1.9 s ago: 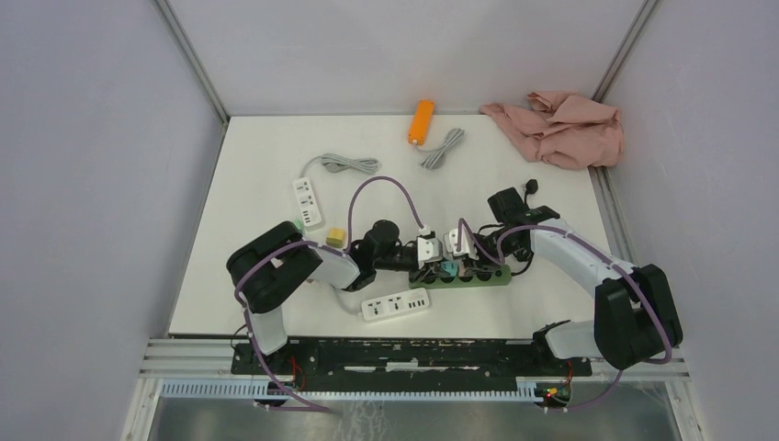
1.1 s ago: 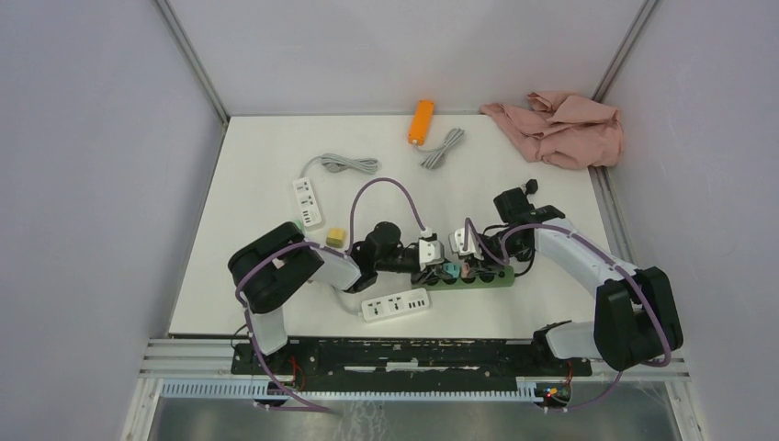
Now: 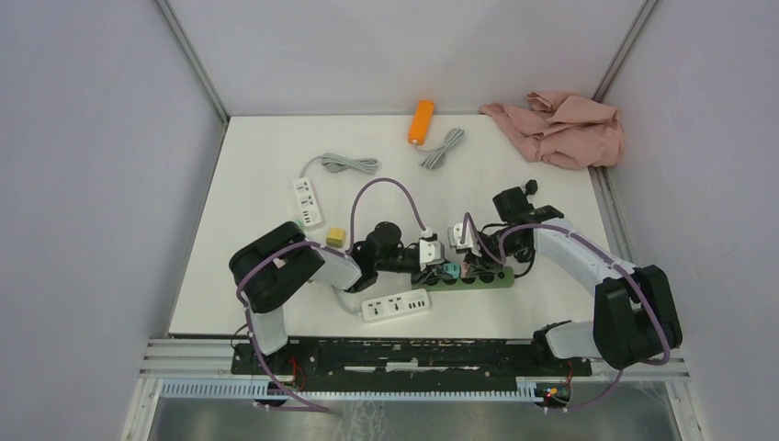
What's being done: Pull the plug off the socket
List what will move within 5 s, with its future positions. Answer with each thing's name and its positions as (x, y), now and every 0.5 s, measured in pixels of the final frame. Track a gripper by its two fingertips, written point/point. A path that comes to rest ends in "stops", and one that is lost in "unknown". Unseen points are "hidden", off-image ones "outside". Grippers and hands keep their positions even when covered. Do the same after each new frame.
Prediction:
pink plug adapter: (470, 268) (471, 267) (470, 264) (470, 265) (469, 264) (468, 263) (464, 260) (458, 256) (454, 252) stops
robot's left gripper: (451, 266)/(452, 275) (453, 264)/(453, 274) (452, 263)/(452, 273) (453, 265)/(453, 274) (451, 265)/(452, 274) (442, 257)/(445, 282) (425, 241)/(437, 267) (397, 235)/(417, 251) (381, 248)/(403, 259) (392, 244)/(415, 251) (407, 251)/(436, 260)
robot's right gripper: (465, 274)/(463, 265) (469, 273)/(467, 263) (466, 268)/(465, 259) (468, 274)/(465, 265) (466, 264)/(465, 255) (465, 264)/(464, 255) (462, 261)/(462, 253) (456, 254)/(457, 247) (452, 249)/(454, 244) stops

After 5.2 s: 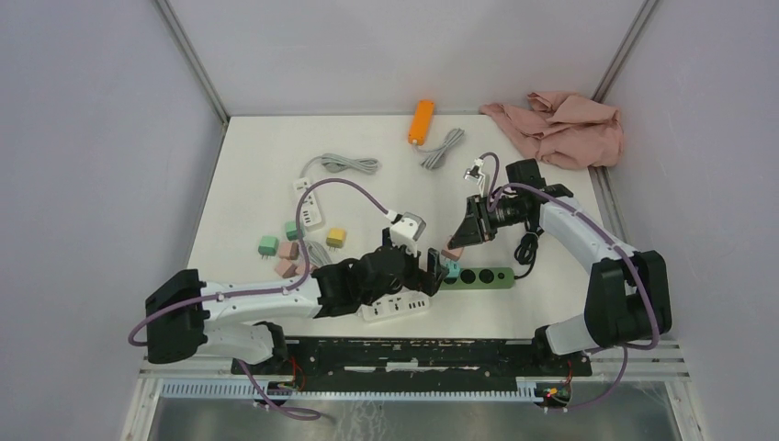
robot's left gripper: (418, 253)/(447, 268) (447, 242)/(464, 249) (444, 242)/(463, 250) (445, 243)/(461, 250) (407, 247)/(422, 253) (339, 237)/(354, 236) (313, 234)/(328, 229) (304, 238)/(320, 230) (295, 241)/(323, 227) (316, 236)/(345, 223) (359, 230)/(381, 231)

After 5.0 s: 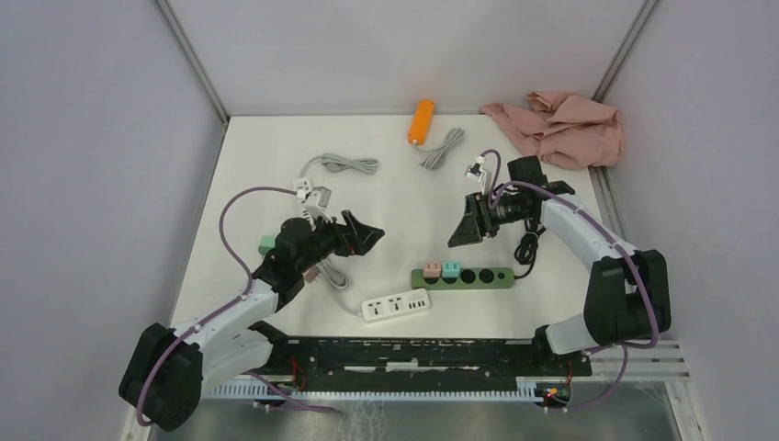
robot's left gripper: (361, 230)/(382, 231) (401, 241)/(414, 262) (420, 259)/(428, 290) (427, 256)/(434, 281) (433, 254)/(438, 276) (438, 260)/(440, 274) (439, 265)/(441, 273) stops
robot's right gripper: (449, 243)/(456, 238) (451, 246)/(457, 235) (463, 276)/(461, 247) (455, 283)/(450, 255) (450, 278)/(446, 259) (449, 275)/(447, 264) (449, 276)/(447, 266) (453, 272)/(452, 262) (450, 274)/(449, 264) (454, 276)/(452, 267) (456, 271)/(455, 262)

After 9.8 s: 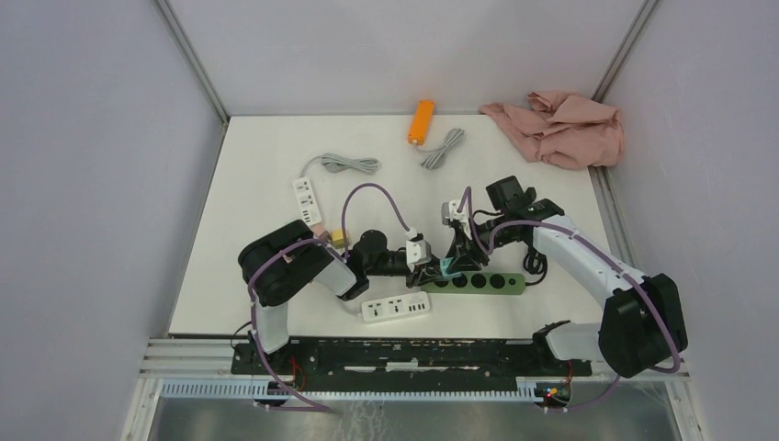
teal plug adapter: (450, 267) (460, 259) (458, 257) (455, 254) (453, 249) (452, 245) (454, 240) (454, 239) (454, 238) hidden hidden
robot's left gripper: (447, 266)/(448, 274) (436, 254)/(443, 280) (420, 237)/(435, 260) (392, 241)/(412, 255) (388, 251)/(406, 256) (400, 250)/(423, 252) (403, 257)/(431, 262) (418, 257)/(446, 265) (425, 251)/(454, 258) (440, 240)/(466, 244) (449, 236)/(464, 238)
robot's right gripper: (446, 270)/(445, 260) (455, 263)/(454, 255) (454, 258)/(454, 250) (452, 253)/(452, 246) (449, 246)/(450, 241) (448, 241)/(449, 237) (451, 234)/(453, 231) stops

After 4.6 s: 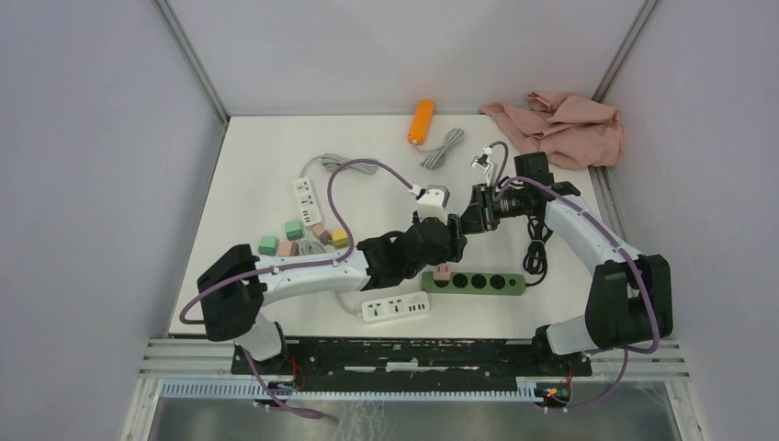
robot's left gripper: (446, 237)/(465, 239) (444, 239)/(459, 242) (392, 242)/(407, 243) (331, 239)/(345, 235) (320, 243)/(334, 238) (314, 248)/(340, 239) (334, 238)/(359, 232) (361, 244)/(381, 245) (367, 241)/(384, 245) (369, 240)/(385, 245) (374, 243)/(389, 250)

